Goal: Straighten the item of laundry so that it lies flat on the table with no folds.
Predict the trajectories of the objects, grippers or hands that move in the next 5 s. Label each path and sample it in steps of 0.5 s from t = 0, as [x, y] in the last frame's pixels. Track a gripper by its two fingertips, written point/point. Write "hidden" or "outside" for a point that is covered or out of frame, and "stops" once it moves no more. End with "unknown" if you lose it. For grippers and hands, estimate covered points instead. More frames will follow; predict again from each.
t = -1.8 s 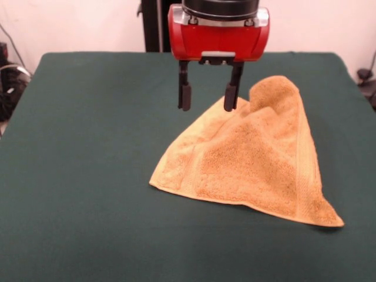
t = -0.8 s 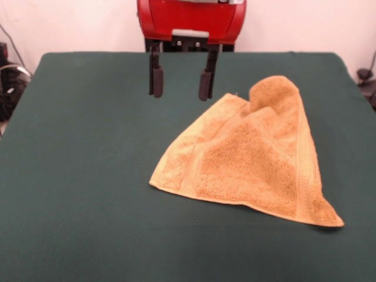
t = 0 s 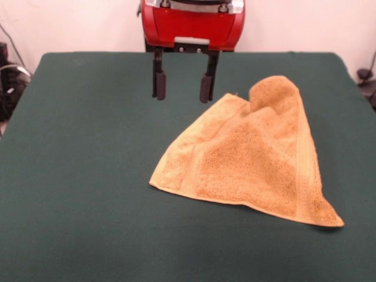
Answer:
gripper: [200, 101]/[166, 99] [200, 109]/[167, 107] [200, 110]/[167, 108] [208, 111]/[176, 109] [230, 113]/[198, 109] [233, 123]/[203, 118] [231, 126]/[203, 120] [231, 123]/[204, 117] [230, 119]/[205, 113] [231, 115]/[207, 109] [231, 112]/[209, 107]

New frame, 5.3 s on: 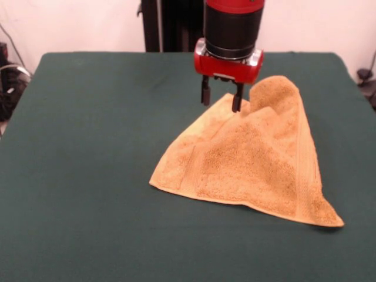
gripper: [232, 111]/[209, 105] [233, 106]/[212, 100] [233, 102]/[213, 97] [233, 102]/[213, 97] [237, 105]/[217, 100] [237, 113]/[217, 108] stops

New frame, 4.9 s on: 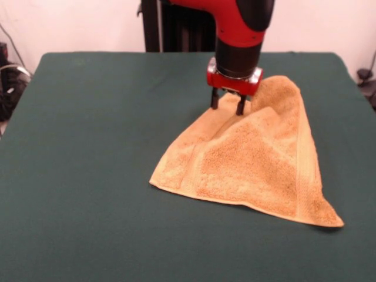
gripper: [236, 115]/[218, 109] [237, 115]/[218, 110] [233, 115]/[228, 113] [231, 114]/[231, 114] [231, 114]/[231, 114] [230, 114]/[230, 114] [230, 114]/[230, 114] [230, 114]/[230, 114] [227, 114]/[227, 114] [227, 114]/[227, 114] [218, 113]/[218, 112]

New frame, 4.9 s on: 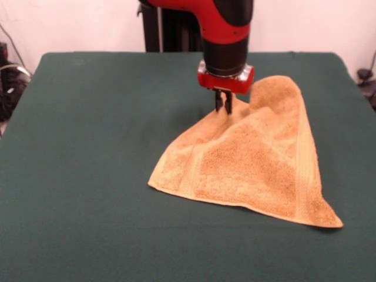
orange towel: [253, 157] [242, 155] [231, 150] [229, 149] [217, 143] [195, 135] [187, 132] [178, 128] [170, 125] [166, 123] [166, 123]
gripper: [225, 113]/[225, 113] [201, 110]/[201, 110] [182, 107]/[182, 107] [181, 107]/[181, 107] [170, 105]/[170, 105] [150, 98]/[150, 98] [136, 94]/[136, 94] [127, 92]/[127, 92] [116, 91]/[116, 91] [112, 91]/[112, 91] [112, 90]/[111, 90]

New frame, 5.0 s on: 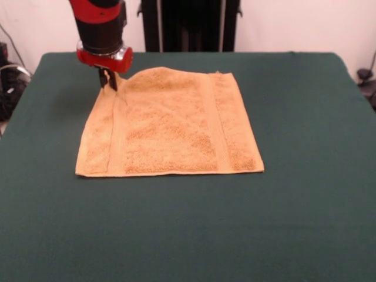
gripper: [112, 90]/[111, 90] [110, 90]/[110, 90] [107, 88]/[107, 88] [113, 90]/[96, 85] [115, 90]/[98, 85] [120, 91]/[102, 86] [117, 90]/[99, 85] [122, 92]/[104, 87] [126, 95]/[109, 91] stops

